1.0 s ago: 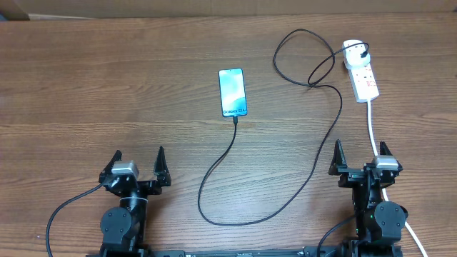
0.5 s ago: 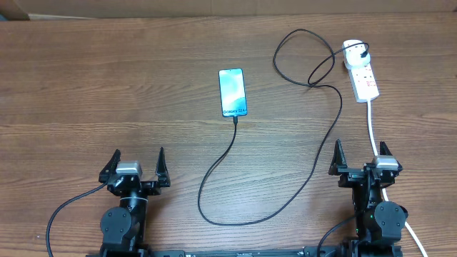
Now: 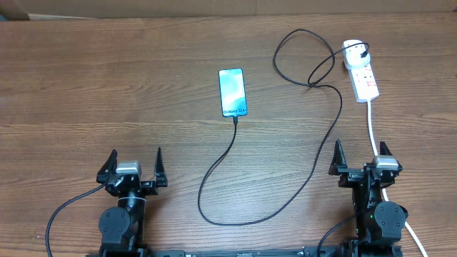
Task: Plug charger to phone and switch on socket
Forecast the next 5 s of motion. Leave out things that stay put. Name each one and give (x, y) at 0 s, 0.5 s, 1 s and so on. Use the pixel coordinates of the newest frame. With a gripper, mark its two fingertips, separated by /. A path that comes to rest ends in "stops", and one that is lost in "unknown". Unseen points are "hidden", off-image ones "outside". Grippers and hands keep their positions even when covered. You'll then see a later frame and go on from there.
robot's right gripper: (340, 142)/(380, 143) (340, 142)/(380, 143) (340, 142)/(380, 143) (340, 142)/(380, 143) (327, 144)/(367, 141) stops

